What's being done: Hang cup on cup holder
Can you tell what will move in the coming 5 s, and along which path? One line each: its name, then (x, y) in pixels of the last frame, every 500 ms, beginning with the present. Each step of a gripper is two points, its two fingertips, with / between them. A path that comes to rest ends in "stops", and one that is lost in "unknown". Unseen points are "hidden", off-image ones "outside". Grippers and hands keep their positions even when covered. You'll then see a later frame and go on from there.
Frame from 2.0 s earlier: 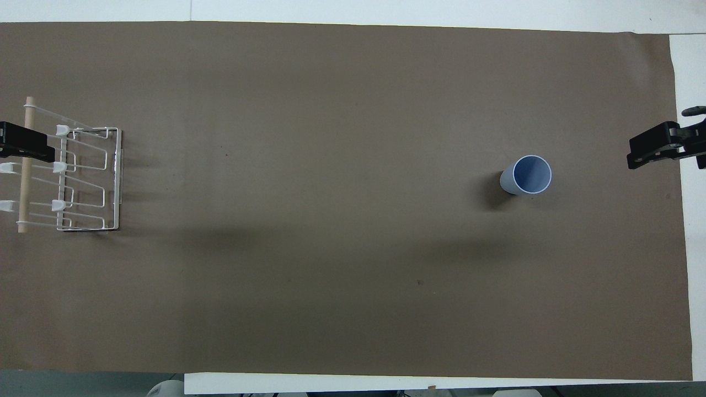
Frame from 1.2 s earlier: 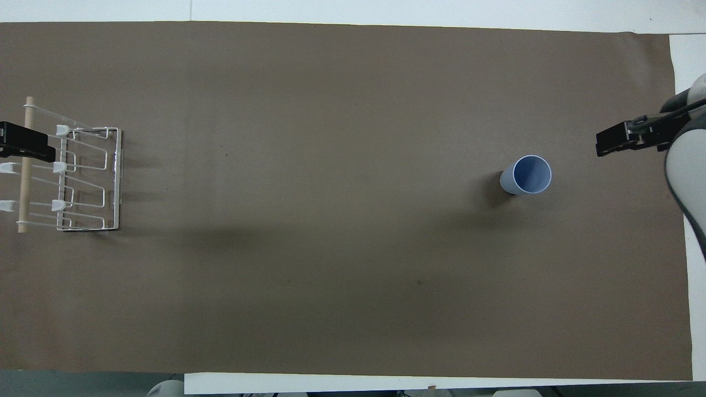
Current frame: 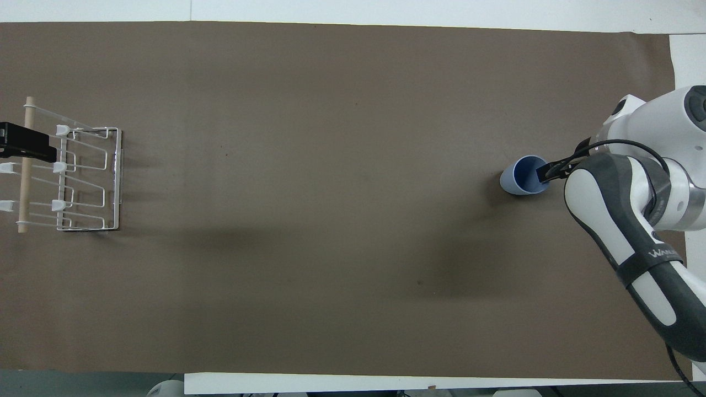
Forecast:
blue plastic cup: (526, 175) (525, 179) (496, 175) (437, 177) (344, 175) (301, 177) (292, 179) (297, 176) (298, 174) (299, 172) (251, 168)
robot's left gripper: (47, 155)/outside (47, 155)/outside (50, 158)/outside (57, 165)/outside (139, 144)/(106, 192) (218, 140)/(208, 199) (265, 149)/(260, 210) (281, 149)/(284, 206) (286, 156)/(289, 202) (286, 156)/(289, 201) (251, 152)/(255, 195)
robot's right gripper: (572, 170)/(541, 177) (544, 177)/(538, 179) (530, 166)/(528, 167) (458, 182)/(457, 182) (368, 189)/(366, 188) (317, 194)/(315, 192) (315, 197)/(313, 195) (316, 194)/(314, 192) (318, 191)/(316, 189) (343, 193)/(324, 176) (501, 162)/(461, 144)

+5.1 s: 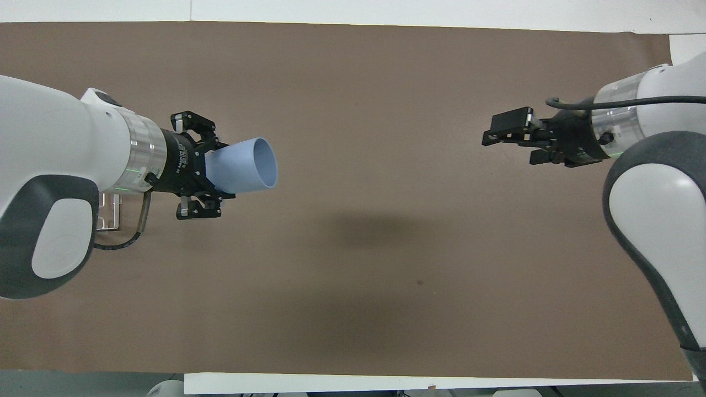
blue plastic cup: (240, 167) (158, 157) hidden hidden hidden hidden hidden (85, 140) stops
robot's left gripper: (232, 151)/(236, 193) (79, 126)/(84, 169) outside outside (21, 104)/(16, 141) (35, 107)/(28, 142) (39, 100)/(30, 146) (32, 83)/(19, 131) (58, 94)/(32, 138) (81, 117)/(41, 154) (73, 136)/(17, 151)
robot's right gripper: (523, 158)/(481, 141) (672, 160)/(611, 149) (682, 172)/(617, 166) (688, 177)/(624, 171) (700, 180)/(636, 176) outside/(644, 179) stops

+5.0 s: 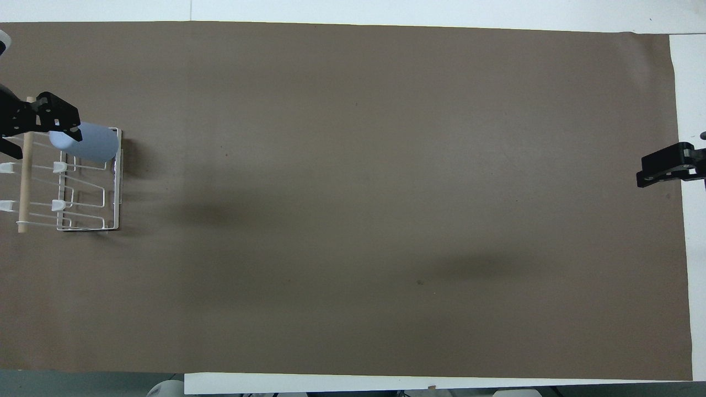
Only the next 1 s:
robot's left gripper: (74, 135)/(18, 152) (65, 137)/(8, 142) (46, 115)/outside

